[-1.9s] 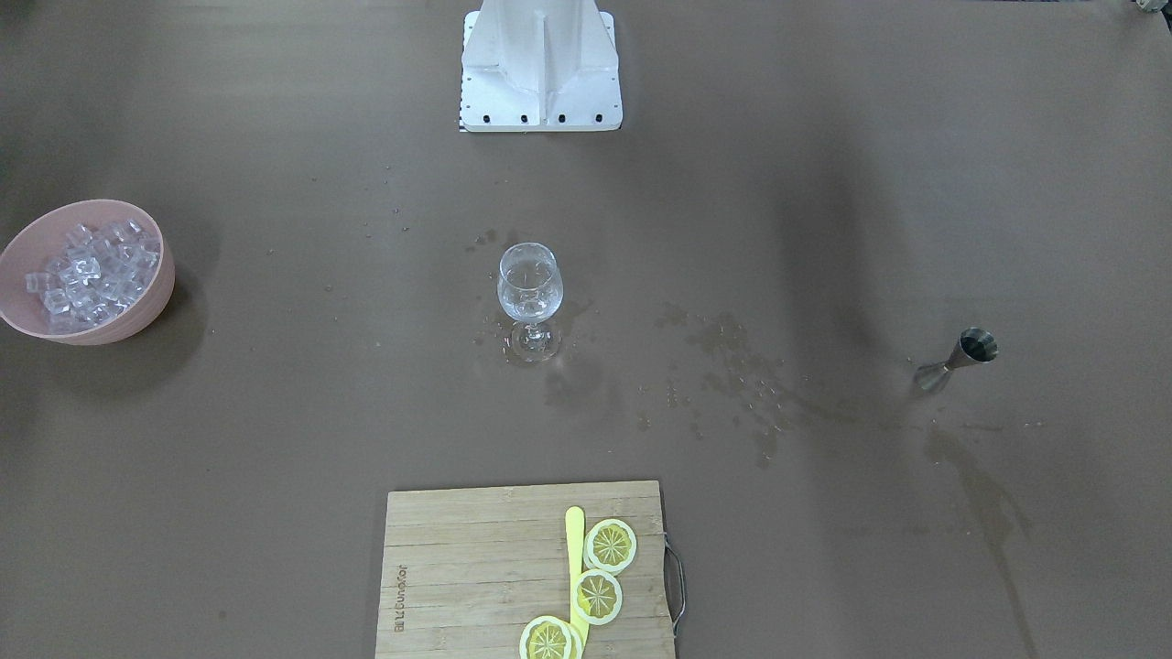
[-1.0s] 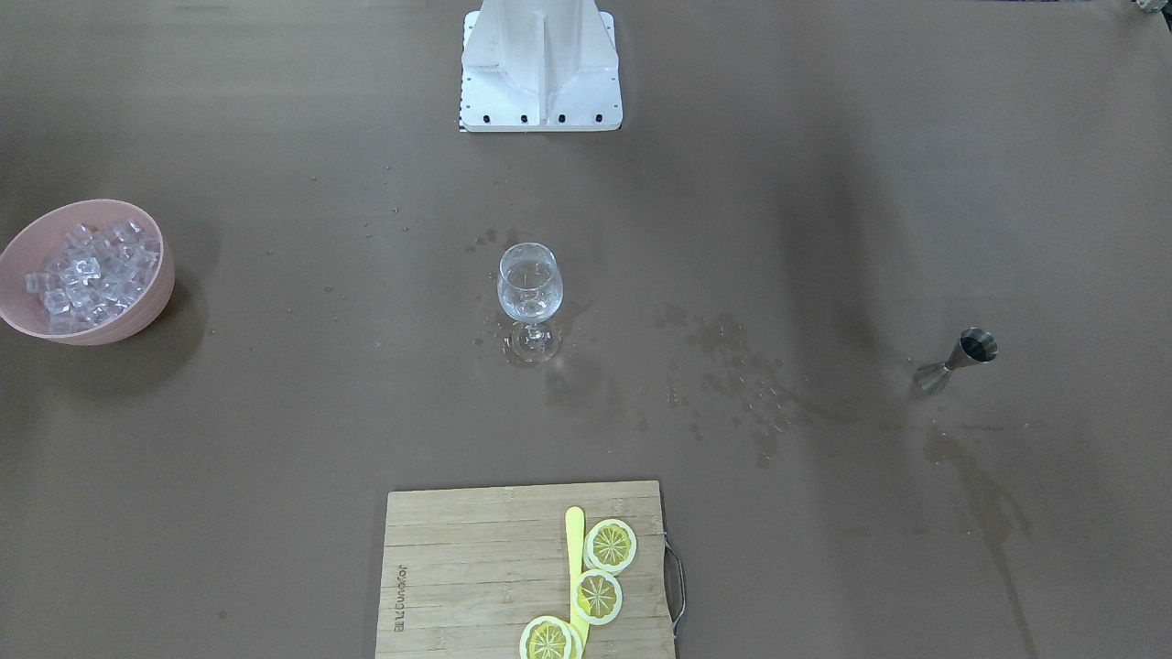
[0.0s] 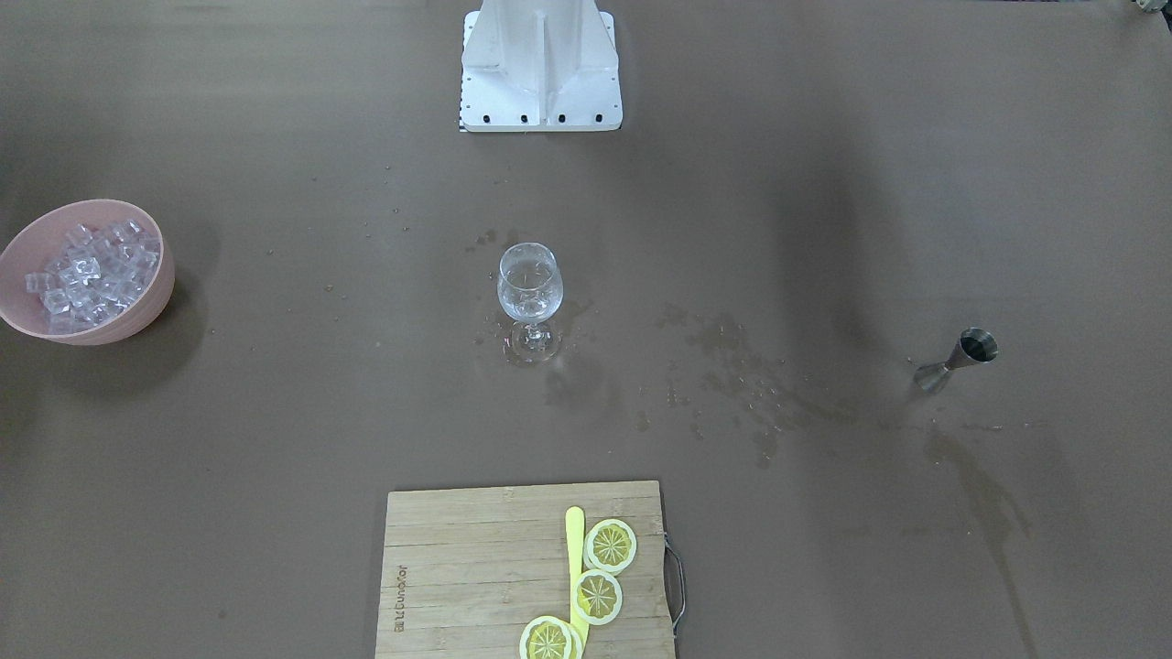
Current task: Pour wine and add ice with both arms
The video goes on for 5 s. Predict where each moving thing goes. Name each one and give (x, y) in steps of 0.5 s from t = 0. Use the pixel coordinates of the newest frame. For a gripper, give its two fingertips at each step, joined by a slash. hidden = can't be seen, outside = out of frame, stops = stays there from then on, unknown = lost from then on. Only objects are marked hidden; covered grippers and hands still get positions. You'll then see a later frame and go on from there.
robot's left gripper: outside outside outside (1167, 276)/(1095, 273) (1098, 275)/(1035, 275) (1015, 288)/(955, 295) (993, 307)/(935, 317) (995, 332)/(938, 344) (989, 347)/(934, 359) (981, 354)/(928, 367) (987, 355)/(936, 369)

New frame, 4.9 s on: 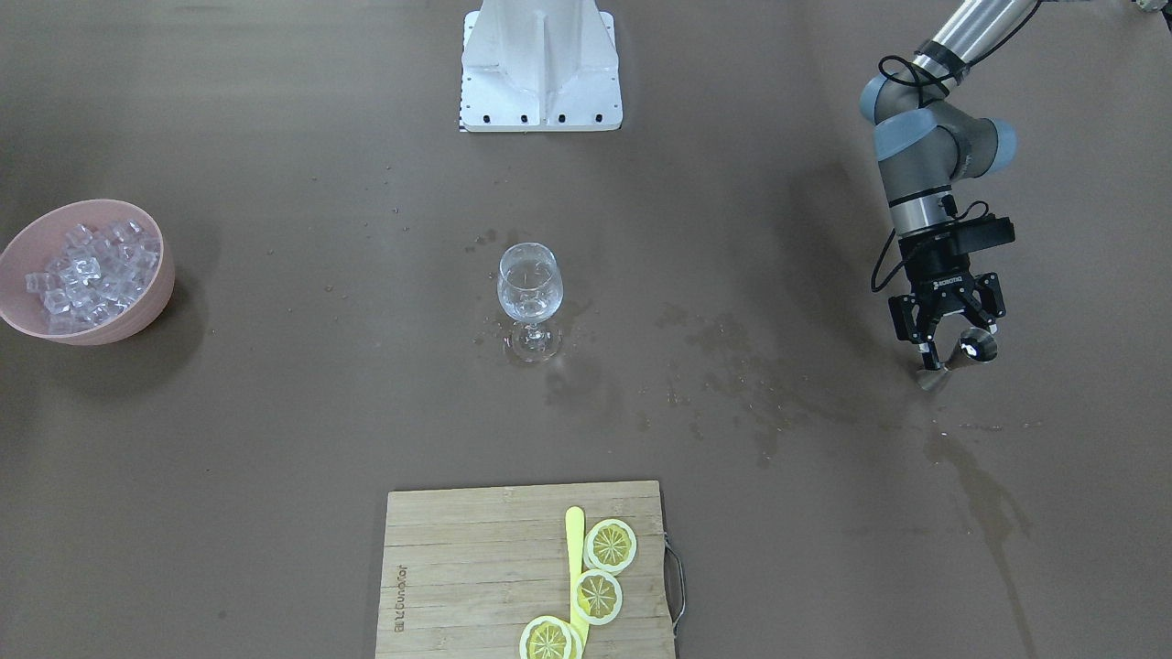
steel jigger: (956, 361) (956, 361) (956, 360) (958, 359) (942, 346) (923, 331) (869, 302) (810, 279) (754, 272) (707, 262) (665, 251)
robot's left gripper: (986, 355)/(935, 369) (991, 360)/(940, 376) (987, 367)/(940, 382) (978, 374)/(949, 383) (963, 375)/(949, 379) (929, 358)/(913, 360) (856, 331)/(837, 331) (812, 320)/(793, 317) (748, 313)/(729, 308) (678, 296)/(660, 289) (657, 290)/(639, 282)

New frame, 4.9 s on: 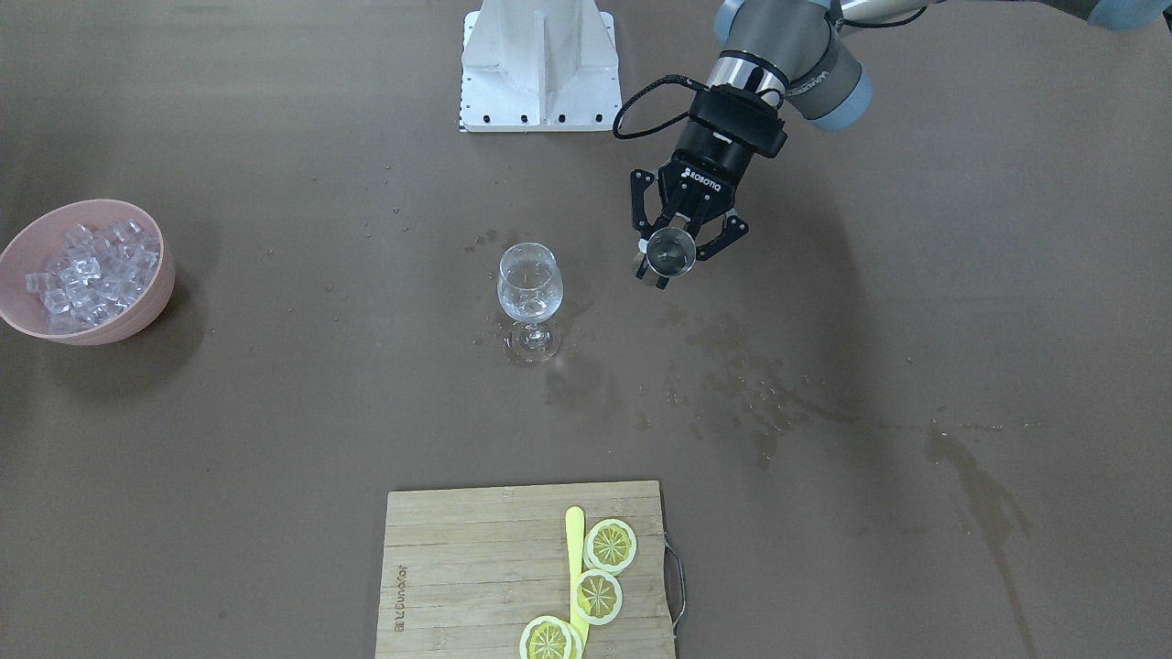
steel jigger: (667, 253) (652, 243) (629, 230) (605, 218) (583, 202) (562, 185) (552, 180) (553, 185) (555, 191) (551, 195) (548, 199)
robot's left gripper: (657, 290)/(640, 282) (645, 282)/(628, 273) (622, 258)/(606, 248) (602, 251)/(586, 242) (586, 240)/(571, 231) (564, 218)/(548, 210) (555, 206)/(539, 198) (554, 209)/(539, 201) (566, 221)/(550, 214) stops

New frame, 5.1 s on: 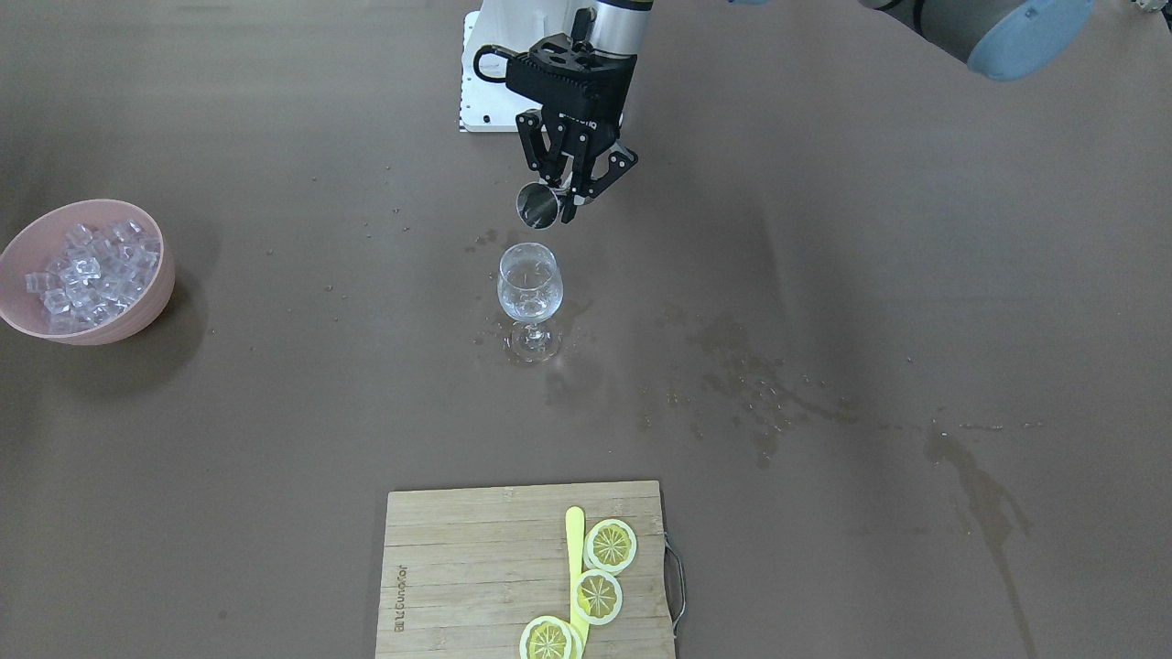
steel jigger: (548, 200) (544, 201) (540, 203) (544, 197) (548, 191) (551, 187) (554, 185) (557, 183) (560, 182) (571, 183) (607, 191)
robot's left gripper: (566, 223)/(551, 216) (567, 220)/(552, 213) (562, 221)/(546, 214) (566, 216)/(551, 209) (568, 201)/(553, 194) (580, 203)/(564, 196) (578, 199)/(563, 193) (588, 192)/(573, 185) stops

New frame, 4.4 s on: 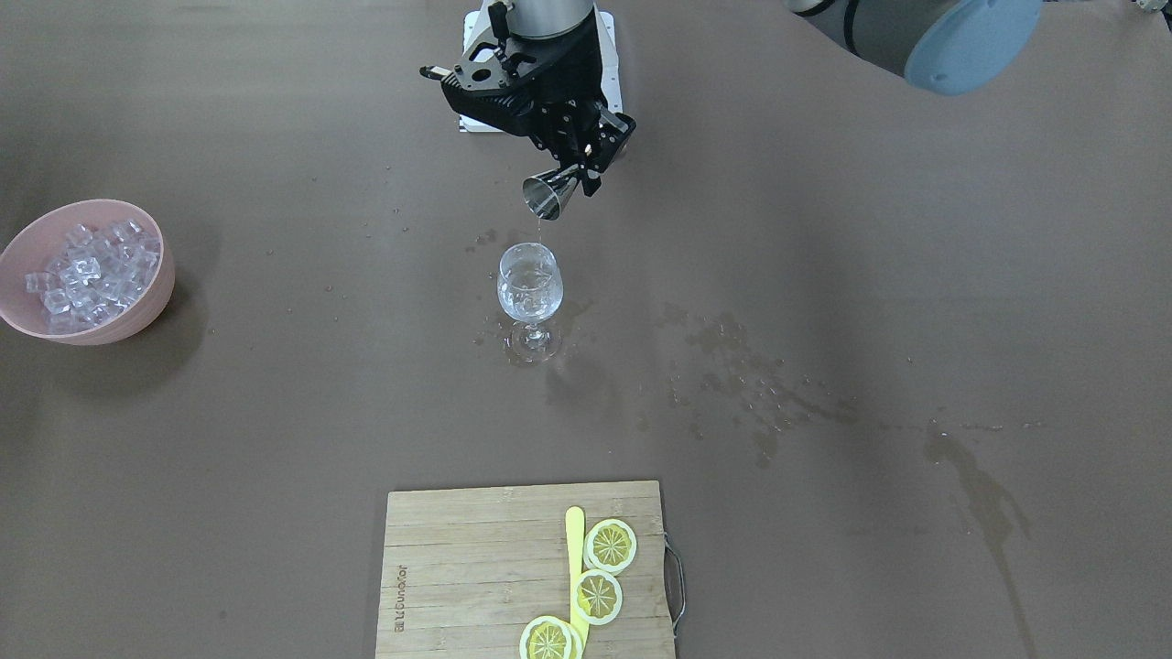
steel jigger: (562, 181) (599, 189) (635, 197) (671, 205) (792, 248) (884, 286) (901, 307) (864, 318) (853, 323) stops
robot's left gripper: (593, 193)/(577, 187) (592, 197)/(577, 190) (600, 192)/(582, 185) (667, 235)/(646, 230) (783, 274)/(763, 274) (892, 317)/(877, 322) (921, 336)/(909, 343) (869, 343)/(859, 351) stops

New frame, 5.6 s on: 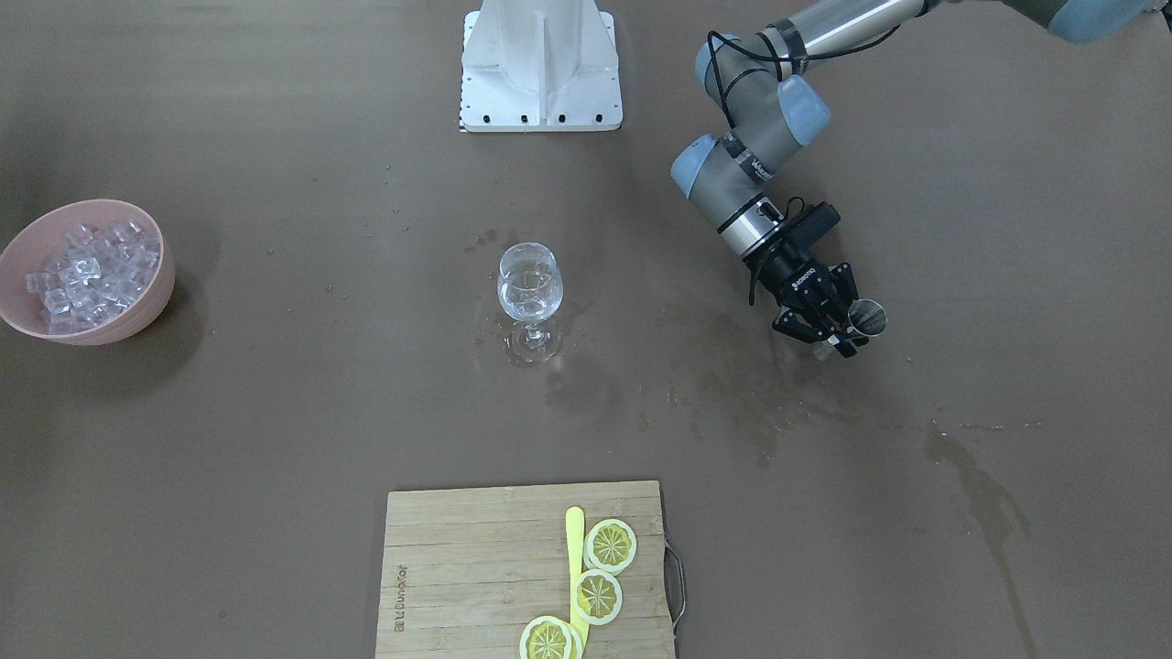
robot's left gripper: (862, 346)/(853, 356) (861, 348)/(852, 358) (866, 345)/(853, 357) (867, 341)/(849, 359) (879, 323)/(840, 363) (881, 317)/(839, 360) (892, 296)/(849, 340) (896, 270)/(850, 315) (907, 240)/(850, 287) (947, 232)/(871, 277) (1060, 276)/(961, 308)

